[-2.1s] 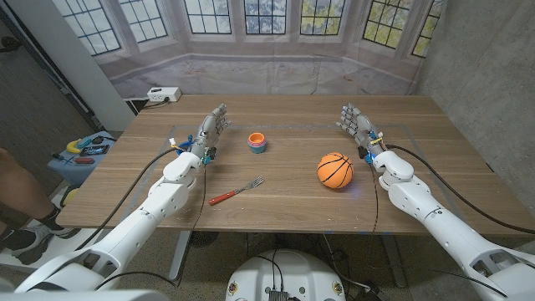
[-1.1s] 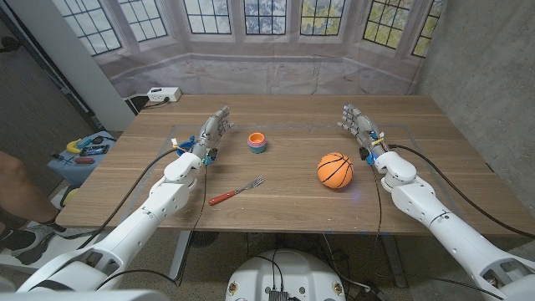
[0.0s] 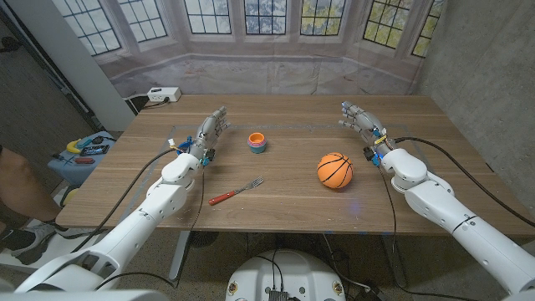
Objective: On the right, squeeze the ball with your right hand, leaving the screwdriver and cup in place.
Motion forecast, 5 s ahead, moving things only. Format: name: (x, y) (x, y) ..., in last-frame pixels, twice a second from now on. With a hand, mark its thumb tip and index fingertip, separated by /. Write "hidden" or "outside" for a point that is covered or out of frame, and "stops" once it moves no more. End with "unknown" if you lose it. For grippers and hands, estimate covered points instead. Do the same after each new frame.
right robot hand: (344, 115)/(344, 103) (344, 117)/(342, 105) (344, 121)/(339, 108) (337, 123)/(336, 110) (325, 122)/(333, 111) (322, 130)/(332, 115) (322, 139)/(331, 121) (322, 149)/(330, 126) (320, 159)/(328, 132) (321, 169)/(326, 138) (320, 174)/(323, 142)

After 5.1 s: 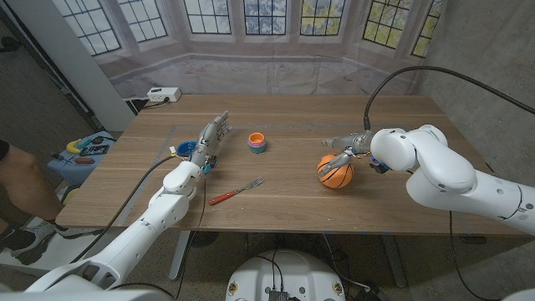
right robot hand: (319, 175)/(322, 142) (319, 177)/(318, 144) (320, 179)/(317, 145) (321, 181)/(316, 147) (323, 184)/(317, 149) (325, 186)/(317, 152) (325, 186)/(317, 154) stops

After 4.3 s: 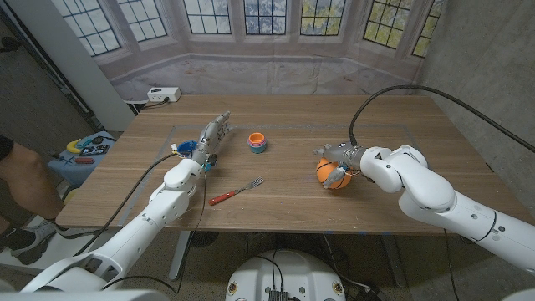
small orange basketball: (334, 171) (334, 172) (334, 172) (334, 172) (333, 172) (332, 171) (330, 171) (329, 171) (326, 166) (324, 161) (321, 154)
right robot hand: (324, 186)/(313, 152) (324, 186)/(313, 152) (324, 186)/(313, 152) (324, 186)/(314, 153) (324, 186)/(314, 154) (323, 185)/(313, 153) (321, 184)/(312, 153) (318, 183)/(311, 152) (316, 177)/(309, 147) (314, 170)/(307, 143) (311, 163)/(305, 137)

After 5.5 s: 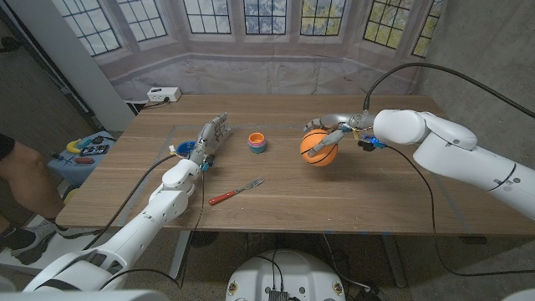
small orange basketball: (319, 147) (317, 140) (314, 130) (312, 122) (310, 116) (311, 113) (317, 111) (320, 111) (323, 113) stops
right robot hand: (309, 155)/(304, 130) (308, 143)/(303, 122) (307, 130)/(302, 114) (306, 119)/(303, 105) (306, 110)/(309, 98) (311, 104)/(314, 97) (318, 100)/(319, 98) (324, 99)/(322, 99) (326, 100)/(323, 100) stops

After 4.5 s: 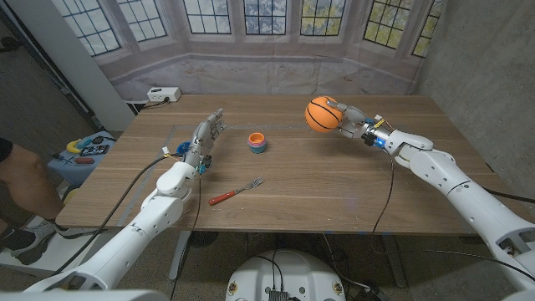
left robot hand: (217, 120)/(222, 110) (215, 120)/(221, 109) (214, 119)/(220, 108) (213, 118)/(220, 108) (212, 119)/(219, 108) (211, 120)/(219, 109) (211, 120)/(218, 109) (209, 121)/(216, 109) stops
right robot hand: (328, 103)/(324, 100) (328, 103)/(324, 101) (328, 104)/(325, 101) (328, 105)/(325, 101) (326, 106)/(325, 102) (325, 107)/(324, 103) (324, 108)/(324, 104) stops

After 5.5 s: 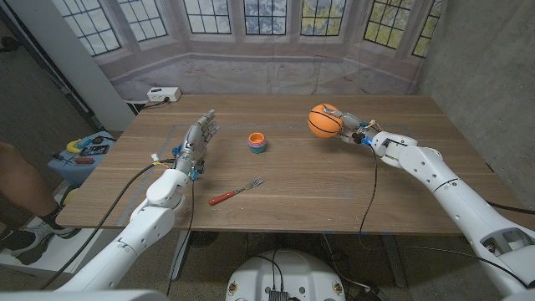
right robot hand: (324, 110)/(324, 105) (324, 107)/(324, 103) (325, 105)/(324, 102) (326, 105)/(323, 103) (328, 104)/(322, 103) (329, 104)/(321, 104) (327, 101)/(319, 103) (325, 100)/(318, 102) (327, 98)/(318, 102) stops

